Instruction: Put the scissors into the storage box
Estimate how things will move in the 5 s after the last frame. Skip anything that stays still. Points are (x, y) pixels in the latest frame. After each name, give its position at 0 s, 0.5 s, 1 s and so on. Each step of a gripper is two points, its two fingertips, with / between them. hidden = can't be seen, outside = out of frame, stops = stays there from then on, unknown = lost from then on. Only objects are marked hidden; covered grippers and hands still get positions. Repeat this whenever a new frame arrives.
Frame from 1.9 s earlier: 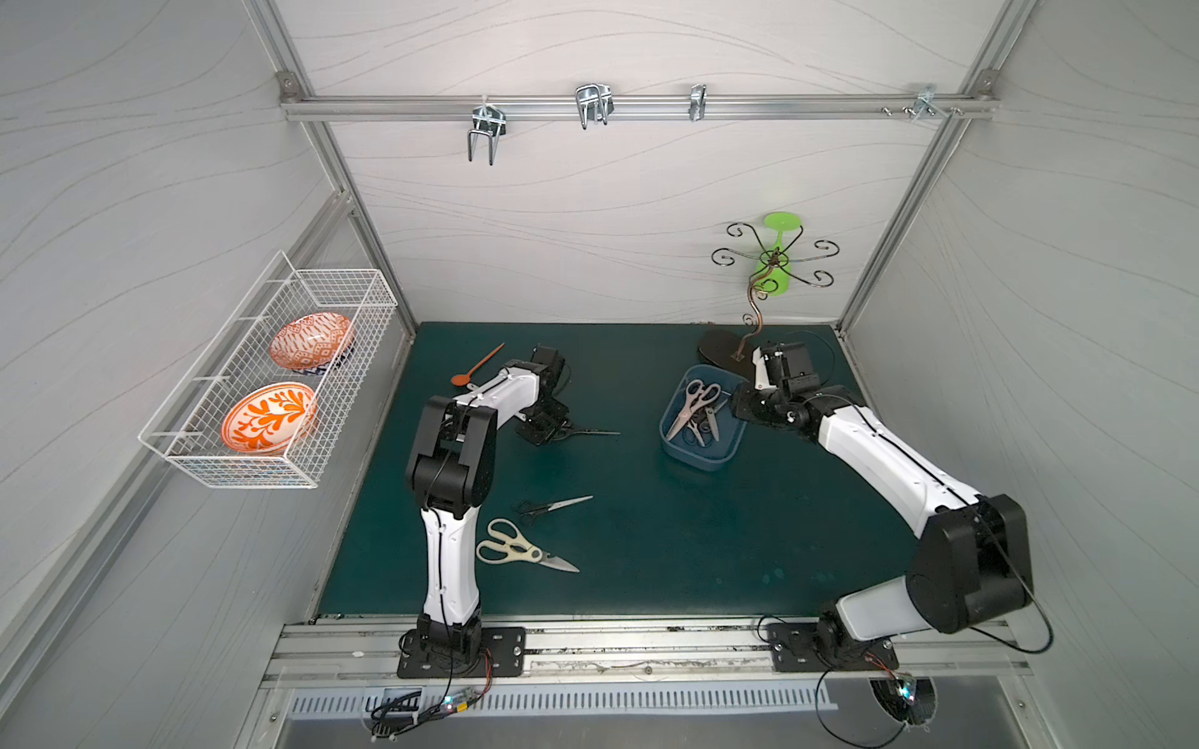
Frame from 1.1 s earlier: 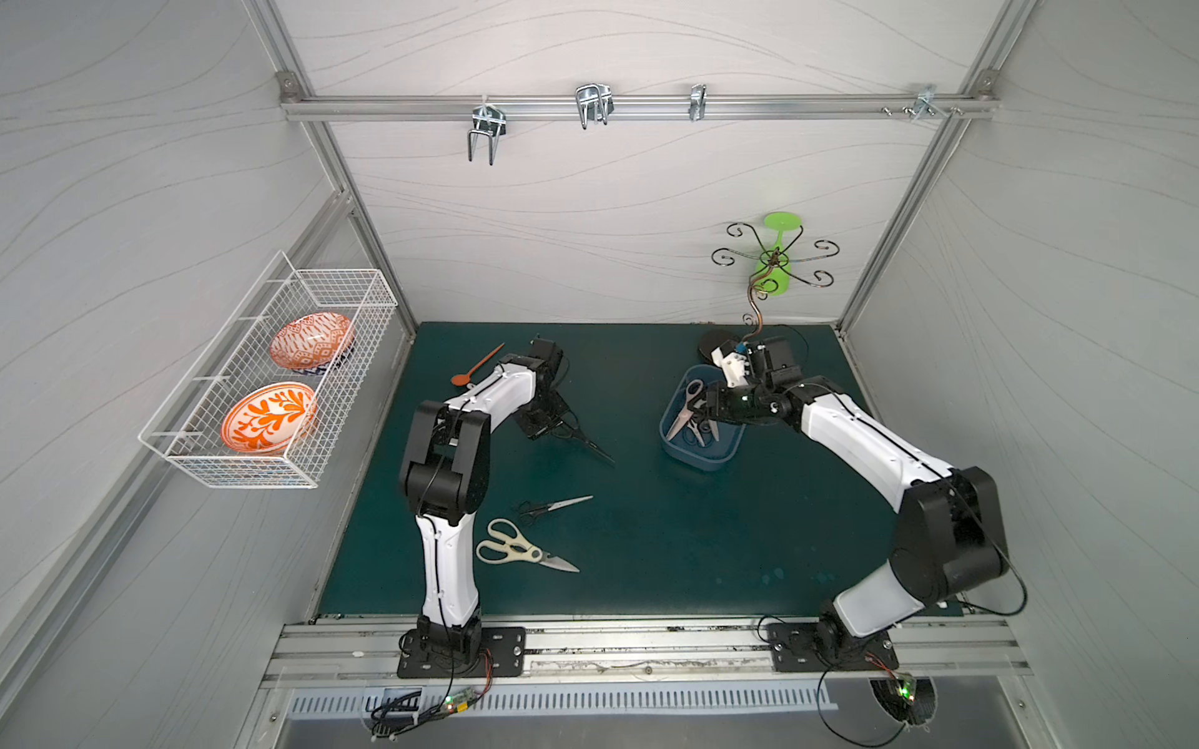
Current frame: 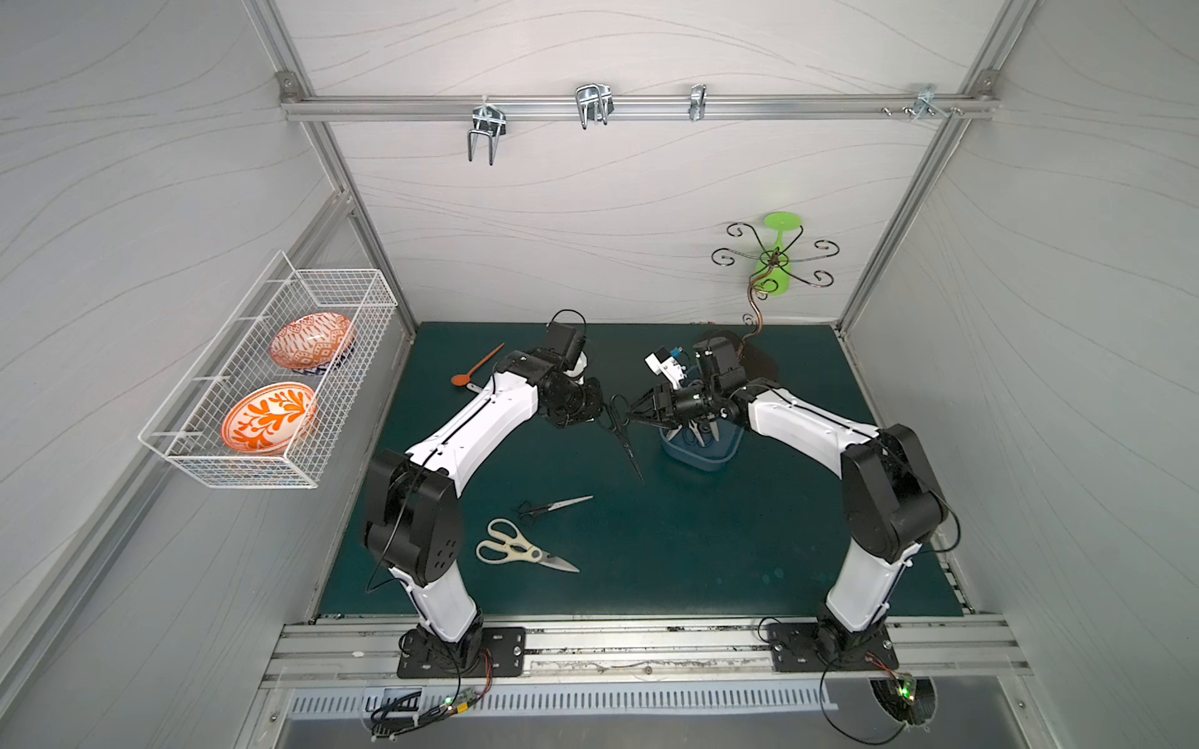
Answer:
all-black scissors: (620, 429) (622, 429) (624, 427) (704, 403) stops
left gripper: (603, 410)/(607, 404) (605, 410)/(609, 404) (607, 416)/(618, 399) (558, 423)/(573, 410) (538, 449)/(553, 436) (531, 459)/(548, 446) (517, 489)/(535, 476) (519, 519)/(540, 507) (517, 514)/(537, 504) stops
right gripper: (628, 418)/(628, 404) (626, 416)/(626, 408) (628, 414)/(628, 408) (714, 393)/(714, 386) (727, 399)/(727, 391) (728, 402)/(728, 388) (729, 393)/(729, 376) (721, 403)/(721, 386) stops

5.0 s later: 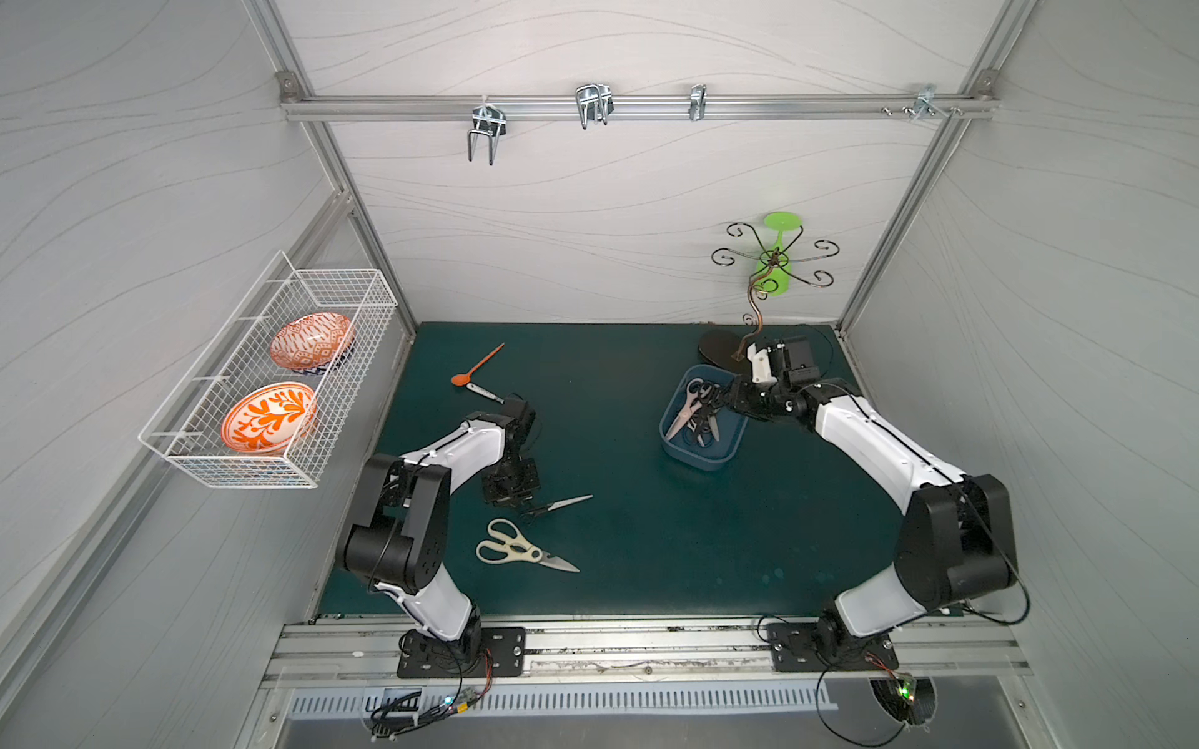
black-handled scissors with silver blades: (547, 506) (553, 515) (566, 515) (575, 501) (577, 495) stops
left gripper: (517, 507)/(534, 500) (530, 515)/(541, 511) (547, 511)/(556, 506) (558, 491)/(567, 487) (560, 485)/(569, 482) (558, 481)/(568, 477) (551, 476)/(570, 469) stops
right gripper: (721, 406)/(721, 389) (721, 410)/(721, 393) (716, 414)/(716, 397) (714, 414)/(714, 397) (707, 417)/(707, 400) (686, 425)/(686, 408) (637, 456)/(637, 443) (624, 459)/(624, 446) stops

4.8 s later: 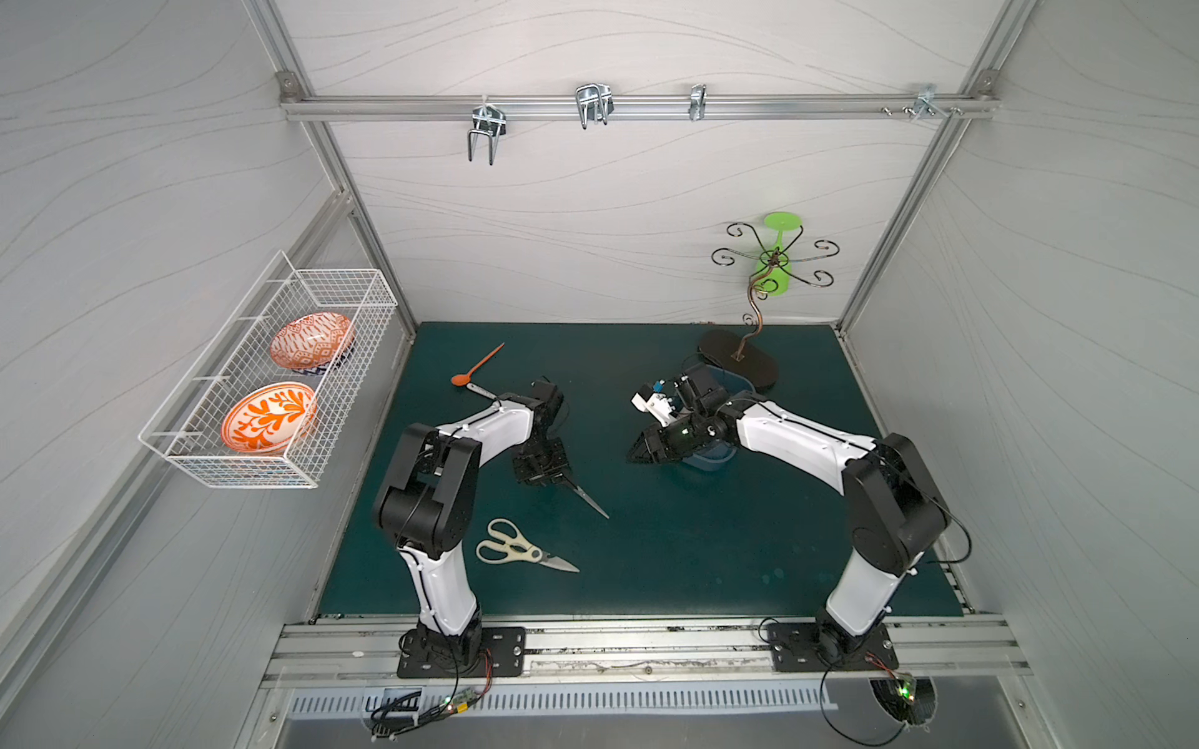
black-handled scissors with silver blades: (575, 487) (572, 485) (578, 479) (586, 474) (594, 475) (599, 476) (599, 474) (601, 472) (666, 419) (695, 411) (703, 418)
left gripper: (547, 483)/(564, 474) (550, 480)/(561, 474) (557, 471)/(565, 465) (565, 465)/(573, 459) (574, 464)/(580, 459) (577, 464)/(584, 459) (577, 464)/(585, 459) (575, 464)/(589, 452) (548, 462)/(564, 447) (524, 467)/(542, 452) (505, 486)/(523, 471)
right gripper: (628, 461)/(628, 448) (628, 461)/(628, 448) (623, 462)/(623, 449) (608, 472)/(606, 459) (595, 471)/(593, 459) (591, 467)/(589, 458) (590, 465)/(588, 459) (592, 463)/(590, 457) (659, 411)/(659, 404) (691, 402)/(691, 394) (702, 407)/(702, 398)

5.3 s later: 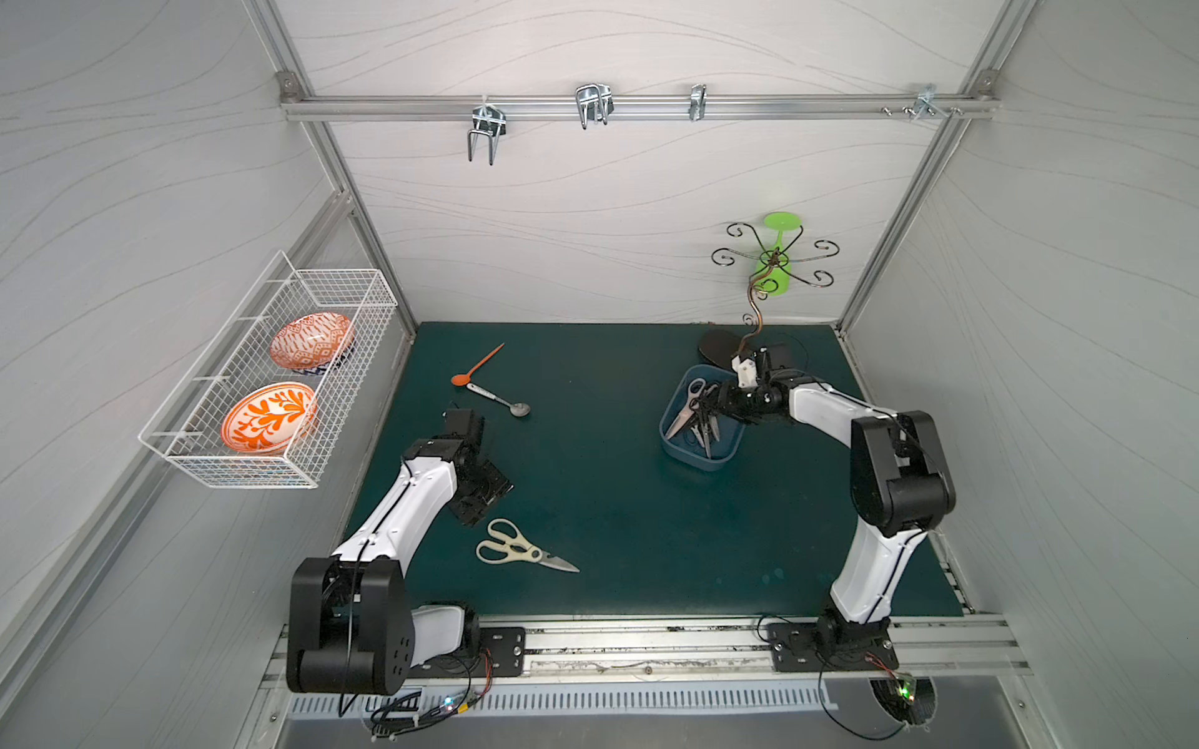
cream-handled kitchen scissors: (519, 549) (519, 549) (519, 549) (520, 549) (513, 555) (509, 544) (526, 500) (566, 494) (580, 487) stops
left gripper: (495, 502)/(513, 487) (491, 520)/(510, 500) (491, 514)/(510, 495) (499, 522)/(517, 504) (495, 531)/(509, 518) (498, 517)/(507, 510) (511, 476)/(519, 470) (551, 467)/(558, 460) (560, 461)/(568, 454) (559, 460)/(571, 448) (559, 451)/(577, 426)
right gripper: (706, 408)/(706, 397) (709, 406)/(709, 389) (698, 416)/(698, 399) (697, 418)/(697, 401) (697, 418)/(697, 401) (676, 430)/(676, 413) (625, 460)/(623, 445) (597, 471)/(595, 458) (586, 475)/(584, 462) stops

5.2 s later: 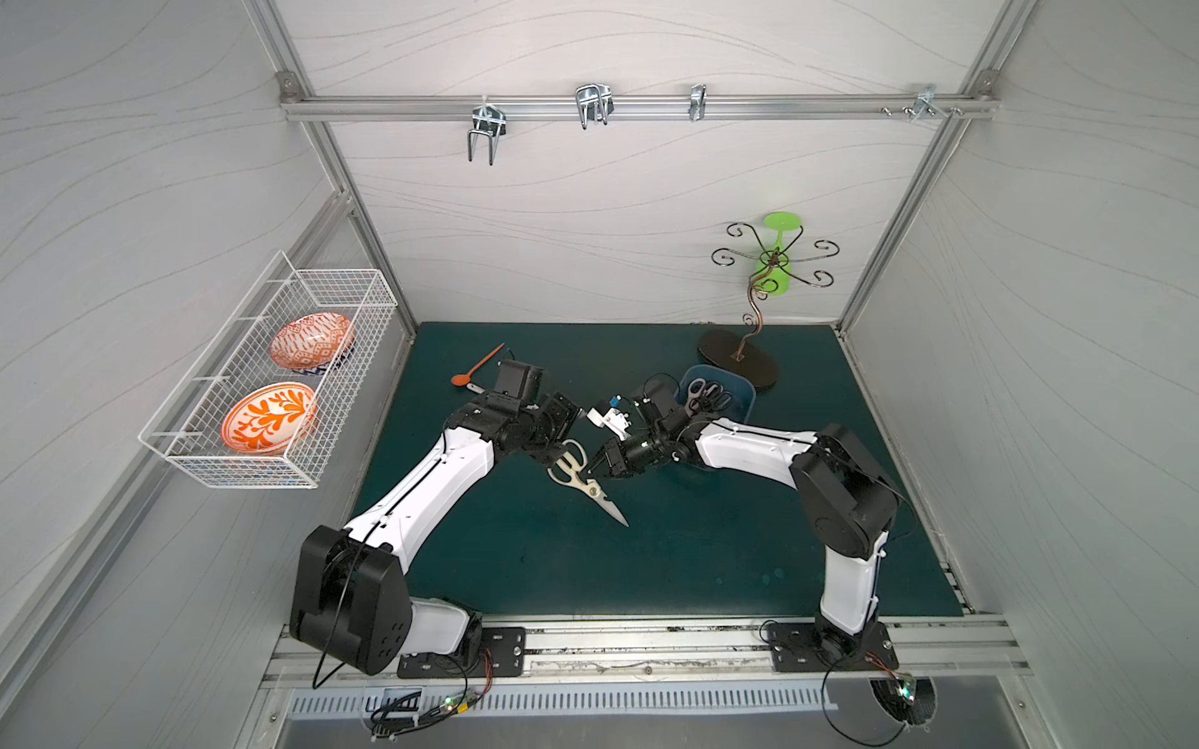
cream-handled kitchen scissors: (583, 479) (654, 419) (684, 415) (704, 413) stops
left gripper: (560, 444)/(579, 412) (536, 419)/(556, 395) (536, 436)/(554, 416) (528, 444)/(545, 427) (510, 434)/(526, 418) (502, 433)/(519, 417) (502, 437)/(519, 424) (494, 449)/(512, 438) stops
right gripper: (583, 476)/(581, 470) (656, 419)/(654, 412) (688, 417)/(688, 410) (712, 416)/(712, 407) (719, 416)/(719, 402) (716, 418)/(716, 404) (700, 422)/(699, 409) (734, 423)/(733, 408) (757, 445)/(756, 429) stops

